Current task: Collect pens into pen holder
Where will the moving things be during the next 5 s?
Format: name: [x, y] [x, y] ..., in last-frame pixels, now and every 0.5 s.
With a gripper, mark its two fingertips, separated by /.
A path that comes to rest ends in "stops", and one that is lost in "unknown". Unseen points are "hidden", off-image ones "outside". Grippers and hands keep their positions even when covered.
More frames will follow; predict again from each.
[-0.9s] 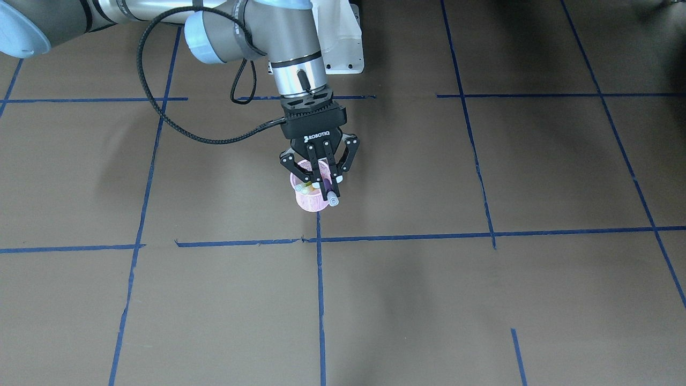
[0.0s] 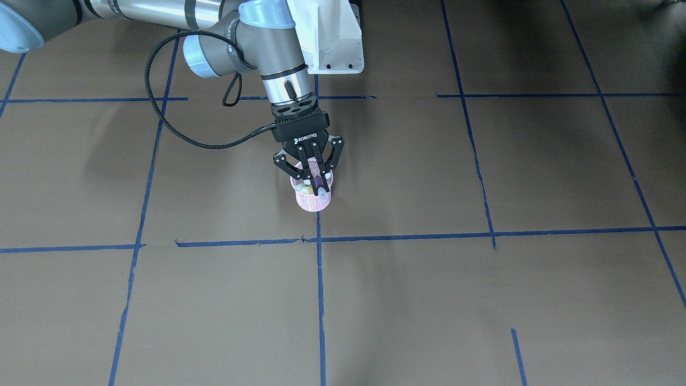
robot's right gripper: [327, 193]/[319, 195] [324, 189]/[317, 191] [319, 189]/[311, 191] [335, 170]/[301, 181] [301, 153]/[252, 166] [187, 167]/[131, 178] [15, 185]/outside outside outside outside outside

